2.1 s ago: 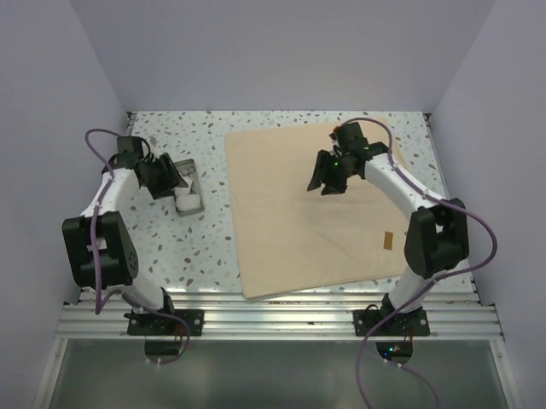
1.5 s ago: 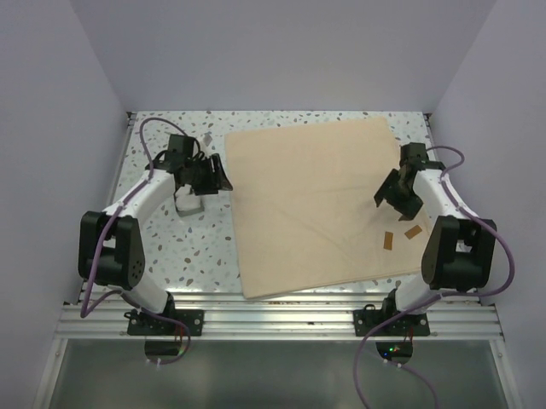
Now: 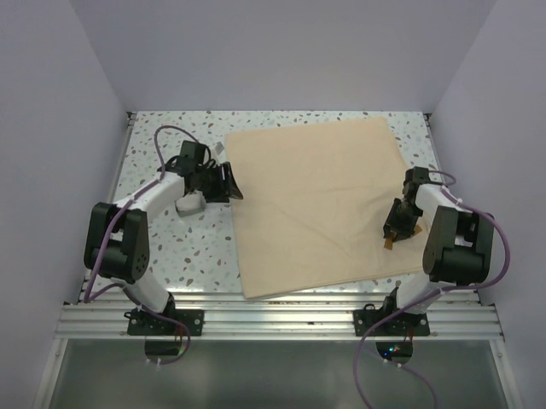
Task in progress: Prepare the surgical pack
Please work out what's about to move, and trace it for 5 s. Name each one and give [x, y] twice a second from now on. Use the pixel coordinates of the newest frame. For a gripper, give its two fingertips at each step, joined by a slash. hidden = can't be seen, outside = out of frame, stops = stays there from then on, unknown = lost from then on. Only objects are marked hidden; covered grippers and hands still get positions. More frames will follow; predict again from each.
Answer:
brown adhesive strip: [389, 241] [380, 215] [316, 194] [306, 191] [278, 185] [207, 176] [193, 178] [195, 181] hidden hidden hidden
robot's left gripper: [230, 200]/[242, 197] [264, 198]/[275, 196] [296, 194]/[306, 193] [303, 199]/[309, 199] [287, 190]/[287, 190] [194, 176]/[194, 176] [193, 183]/[198, 176] [191, 175]/[199, 167] [218, 185]/[227, 179] stops
robot's right gripper: [385, 236]/[393, 240] [377, 210]/[383, 213] [313, 187]/[318, 190] [302, 185]/[307, 188] [299, 172]/[315, 182] [326, 167]/[344, 178] [337, 169]/[355, 180] [390, 203]/[407, 217] [409, 214]/[424, 227] [407, 223]/[418, 232] [410, 225]/[414, 229]

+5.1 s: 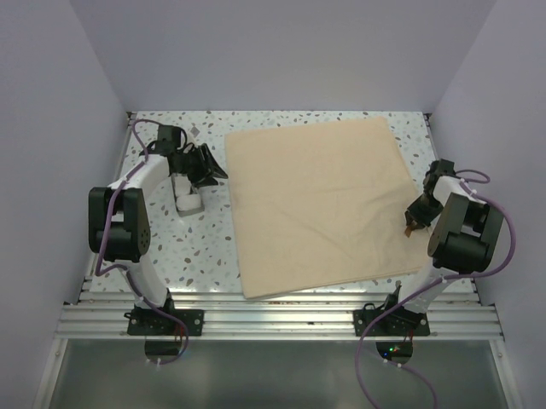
brown adhesive strip: [410, 230] [408, 231] [408, 232] [408, 232] [408, 231] [408, 226] [362, 201] [312, 202] [296, 199] [293, 199] [263, 191]
robot's left gripper: [218, 182]/[227, 176] [233, 183]/[241, 178] [250, 183]/[259, 179] [252, 189]/[261, 185] [253, 188]/[261, 184] [253, 189]/[262, 184] [268, 190]/[276, 187] [286, 201]/[294, 198] [290, 206]/[299, 204] [291, 207]/[294, 206] [288, 207]/[288, 207]
robot's right gripper: [410, 225]/[414, 229] [402, 210]/[406, 214] [399, 213]/[416, 225] [402, 226]/[415, 234] [403, 229]/[412, 234] [405, 223]/[411, 227] [364, 197]/[370, 200] [301, 198]/[307, 201] [292, 197]/[298, 200] [288, 198]/[294, 202] [284, 194]/[303, 206]

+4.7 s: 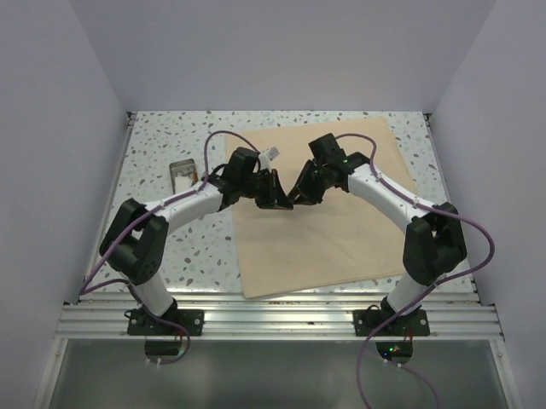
brown adhesive strip: [195, 181] hidden [195, 181] [195, 181] [195, 181] [193, 179] [194, 176] [242, 186] [291, 199] [299, 207] [299, 207]
brown adhesive strip: [291, 199] [235, 184] [197, 180] [195, 185] [195, 187] [193, 184] [195, 181] [241, 191] [288, 205] [297, 212] [296, 212]
metal tray with gauze and scissors: [187, 187] [187, 187] [187, 187] [187, 187] [187, 187] [186, 186] [186, 182] [235, 189] [283, 201] [291, 208] [290, 208]
robot's left gripper: [292, 206]/[292, 206] [255, 194]/[255, 194] [193, 188]/[193, 188] [185, 194]/[193, 188] [169, 189]/[177, 184] [174, 194]/[175, 193] [174, 194]/[174, 194] [230, 188]/[230, 188] [275, 208]/[275, 208] [255, 189]/[264, 189] [248, 185]/[248, 185]
robot's right gripper: [288, 198]/[293, 202] [296, 180]/[321, 194] [306, 197]/[333, 204] [306, 199]/[333, 205] [307, 200]/[334, 206] [311, 200]/[337, 207] [313, 199]/[340, 207] [323, 197]/[350, 204] [327, 211]/[354, 217] [334, 220]/[351, 224] [334, 220]/[336, 221]

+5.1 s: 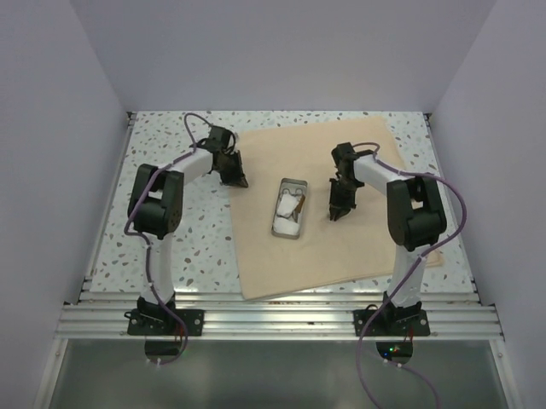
brown adhesive strip: [299, 207] [276, 217] [279, 220] [281, 228] [282, 229] [283, 229] [283, 229] [283, 229] [283, 226] [287, 224] [291, 228]
brown adhesive strip: [296, 212] [275, 222] [280, 226] [282, 233] [283, 234] [284, 234] [284, 234] [283, 234] [282, 231] stops
metal tray with gauze and scissors: [290, 208] [268, 220] [272, 224] [274, 233] [274, 233] [275, 233] [275, 233] [274, 231] [274, 225] [279, 217] [285, 222]
beige cloth: [321, 206] [291, 211] [291, 214] [292, 220] stops
robot's left gripper: [246, 186]/[246, 186] [213, 215]/[213, 215] [215, 230]/[215, 230] [215, 244]/[215, 244] [210, 249]/[211, 248] [217, 227]/[223, 224] [224, 223]/[231, 220] [215, 212]/[223, 209] [212, 208]/[221, 205] [219, 216]/[227, 213] [226, 221]/[231, 219]
robot's right gripper: [331, 219]/[333, 219] [306, 214]/[311, 214] [313, 212]/[320, 215] [314, 221]/[322, 223] [307, 219]/[323, 223] [297, 230]/[313, 228] [282, 225]/[291, 223] [288, 228]/[290, 227] [288, 227]/[288, 227] [293, 228]/[293, 228] [284, 213]/[300, 231]

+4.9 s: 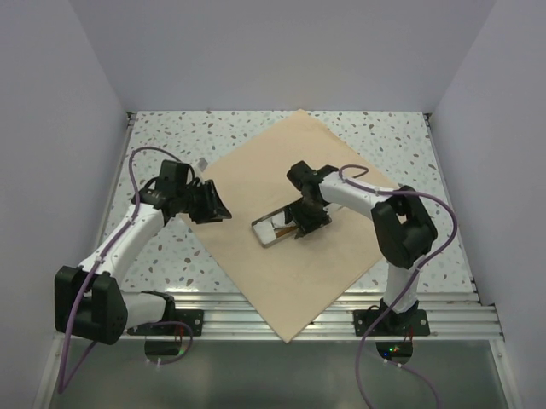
robot's left gripper: [223, 218]/[231, 216] [233, 231]/[233, 231] [256, 230]/[256, 230] [260, 215]/[260, 215] [262, 211]/[262, 211] [261, 209]/[262, 209] [260, 207]/[261, 207] [256, 210]/[261, 208] [230, 195]/[241, 192] [211, 190]/[221, 187] [205, 210]/[215, 207]
robot's right gripper: [288, 223]/[297, 237] [316, 195]/[325, 198] [327, 204]/[330, 204] [326, 222]/[329, 223] [327, 228]/[329, 228] [326, 227]/[329, 227] [325, 225]/[329, 226] [324, 215]/[331, 215] [323, 199]/[351, 195] [287, 288]/[299, 274] [278, 353]/[285, 341]

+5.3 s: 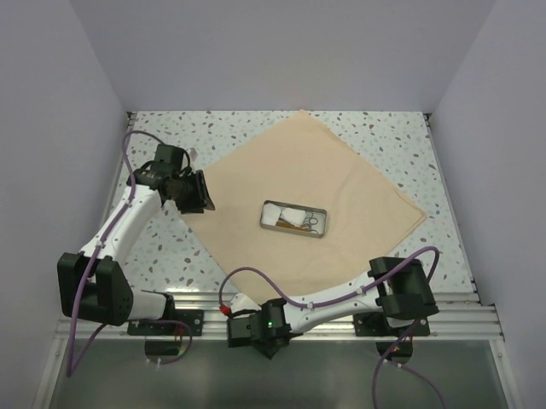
beige cloth: [293, 221] [293, 221] [294, 217] [295, 200] [296, 193] stops
robot's left gripper: [204, 210]/[214, 208] [205, 216]/[214, 213] [206, 217]/[215, 214] [206, 211]/[215, 208] [202, 207]/[211, 204] [196, 196]/[207, 191] [193, 194]/[204, 189] [187, 194]/[199, 188] [174, 192]/[186, 185] [168, 191]/[181, 183] [166, 203]/[178, 196]
robot's right gripper: [268, 347]/[276, 336] [282, 342]/[290, 329] [291, 327]/[292, 326] [288, 204]/[289, 203] [288, 167]/[288, 166] [293, 171]/[294, 171] [297, 174]/[298, 174] stops

